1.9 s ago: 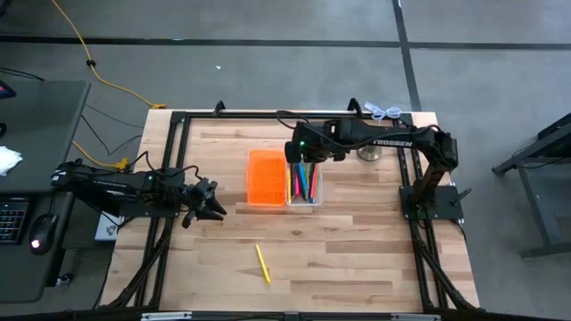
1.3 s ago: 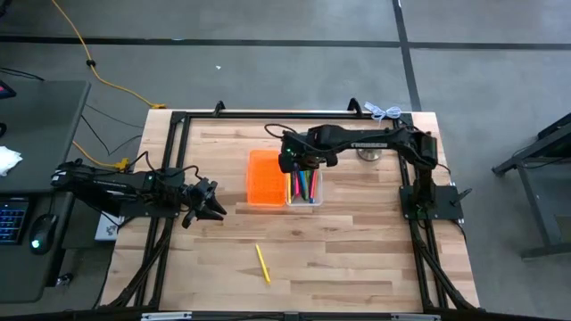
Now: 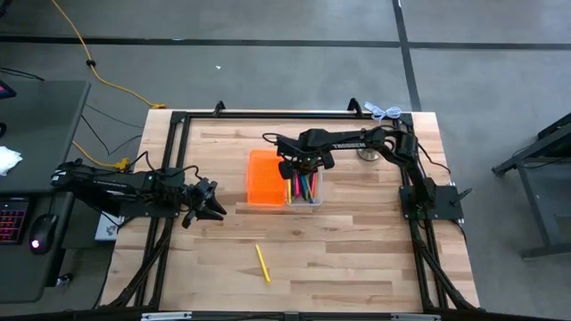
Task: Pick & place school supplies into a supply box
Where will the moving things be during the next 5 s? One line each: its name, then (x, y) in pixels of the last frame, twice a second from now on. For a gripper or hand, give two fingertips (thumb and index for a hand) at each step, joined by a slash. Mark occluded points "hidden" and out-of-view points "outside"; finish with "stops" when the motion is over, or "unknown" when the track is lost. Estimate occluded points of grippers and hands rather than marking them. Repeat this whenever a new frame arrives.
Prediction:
robot's left gripper: (226, 214)/(223, 220) (226, 214)/(223, 220) (226, 214)/(223, 220) (228, 211)/(225, 216) (228, 210)/(226, 214) (229, 209)/(226, 213) (229, 206)/(226, 210) (233, 199)/(232, 203) (246, 221)/(248, 224) (252, 244)/(257, 246) (255, 259)/(262, 260)
robot's right gripper: (303, 174)/(303, 174) (302, 174)/(304, 174) (305, 171)/(306, 171) (305, 161)/(306, 160) (308, 173)/(309, 173) (340, 166)/(340, 166) (345, 172)/(345, 172) (360, 168)/(360, 168) (363, 172)/(363, 172) (363, 177)/(363, 177) (361, 185)/(361, 185)

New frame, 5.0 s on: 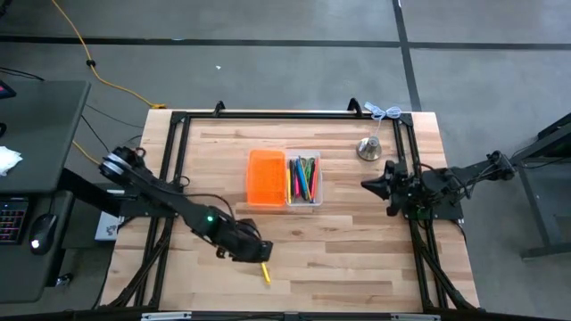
yellow marker: (263, 264) (263, 264) (263, 264) (263, 264) (263, 264) (266, 263) (269, 261) (290, 243) (313, 223) (330, 209) (334, 207)
robot's left gripper: (255, 259)/(262, 260) (260, 264)/(268, 264) (257, 261)/(265, 260) (257, 259)/(264, 258) (257, 260)/(265, 258) (258, 258)/(260, 258) (266, 256)/(267, 256) (292, 244)/(293, 244) (314, 216)/(315, 217) (333, 204)/(335, 205) (334, 202)/(336, 203)
robot's right gripper: (361, 185)/(361, 185) (361, 188)/(361, 188) (361, 187)/(361, 187) (361, 187)/(361, 187) (361, 188)/(361, 188) (361, 188)/(361, 188) (361, 188)/(361, 188) (361, 190)/(361, 189) (358, 200)/(358, 200) (351, 198)/(350, 193) (342, 190)/(340, 183)

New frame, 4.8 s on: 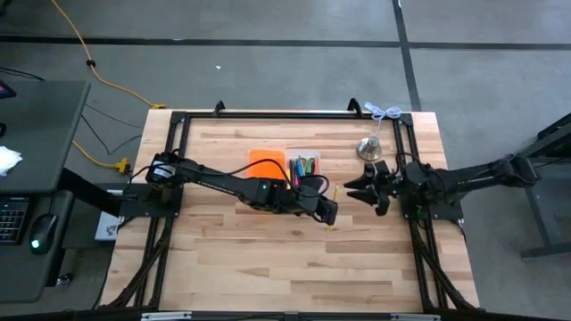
yellow marker: (334, 208) (333, 206) (333, 204) (335, 201) (338, 197) (339, 196) (337, 196) (335, 195) (335, 193) (334, 186) (332, 176)
robot's left gripper: (334, 202)/(336, 203) (334, 201)/(336, 202) (333, 199)/(335, 200) (334, 198)/(335, 199) (337, 193)/(338, 194) (338, 192)/(339, 192) (338, 192)/(339, 192) (334, 193)/(336, 194) (335, 194)/(336, 194) (327, 199)/(329, 200) (297, 208)/(299, 209)
robot's right gripper: (346, 193)/(344, 187) (336, 189)/(334, 183) (335, 186)/(332, 180) (337, 188)/(334, 182) (337, 189)/(334, 183) (337, 188)/(334, 182) (333, 184)/(330, 177) (327, 183)/(325, 179) (326, 180)/(326, 179) (327, 170)/(326, 169) (326, 157)/(326, 156)

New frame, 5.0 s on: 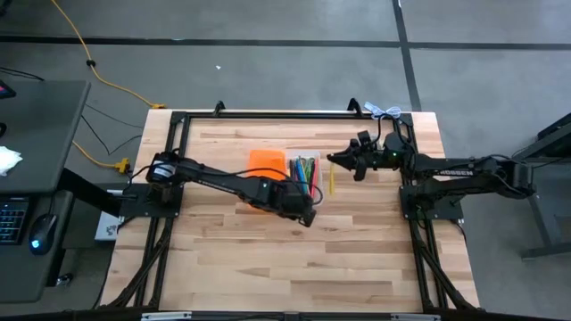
yellow marker: (332, 176) (317, 170) (304, 166) (301, 165) (297, 165) (295, 163) (298, 168) (301, 172) (303, 177) stops
robot's left gripper: (297, 208)/(299, 209) (267, 191)/(269, 192) (239, 180)/(241, 182) (230, 186)/(232, 187) (232, 191)/(233, 192) (231, 194)/(232, 196) (227, 190)/(227, 192) stops
robot's right gripper: (326, 157)/(326, 156) (317, 151)/(317, 151) (297, 149)/(297, 148) (296, 145)/(296, 145) (292, 145)/(292, 145) (292, 143)/(292, 143) (292, 150)/(292, 150) (292, 159)/(292, 159) (296, 164)/(296, 164) stops

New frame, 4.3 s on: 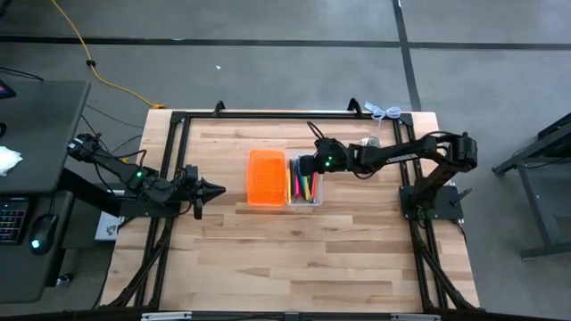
robot's left gripper: (225, 188)/(226, 190) (225, 188)/(226, 190) (225, 188)/(226, 190) (225, 188)/(226, 190) (225, 188)/(226, 190) (225, 183)/(225, 185) (225, 186)/(225, 188) (225, 200)/(225, 203) (225, 204)/(224, 206) (220, 197)/(219, 199) (215, 201)/(214, 203)
robot's right gripper: (298, 164)/(299, 164) (298, 168)/(299, 168) (298, 167)/(300, 167) (297, 162)/(301, 161) (298, 160)/(301, 156) (327, 153)/(331, 149) (336, 149)/(339, 144) (333, 153)/(336, 148) (343, 165)/(343, 161) (360, 165)/(359, 161) (364, 166)/(363, 162)

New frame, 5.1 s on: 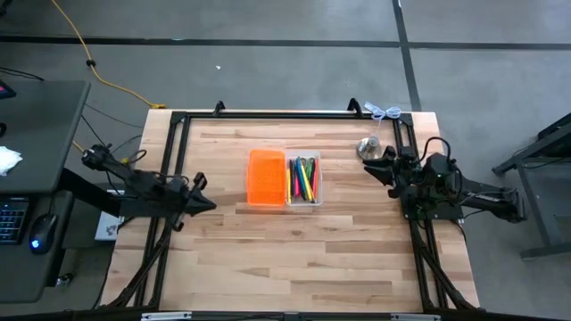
human hand: outside outside outside outside outside outside outside (7, 239)/(29, 224) (16, 239)/(33, 223) (21, 239)/(36, 223) (21, 239)/(37, 223)
robot's left gripper: (217, 205)/(216, 208) (216, 208)/(215, 211) (218, 202)/(217, 205) (219, 201)/(218, 204) (220, 194)/(220, 196) stops

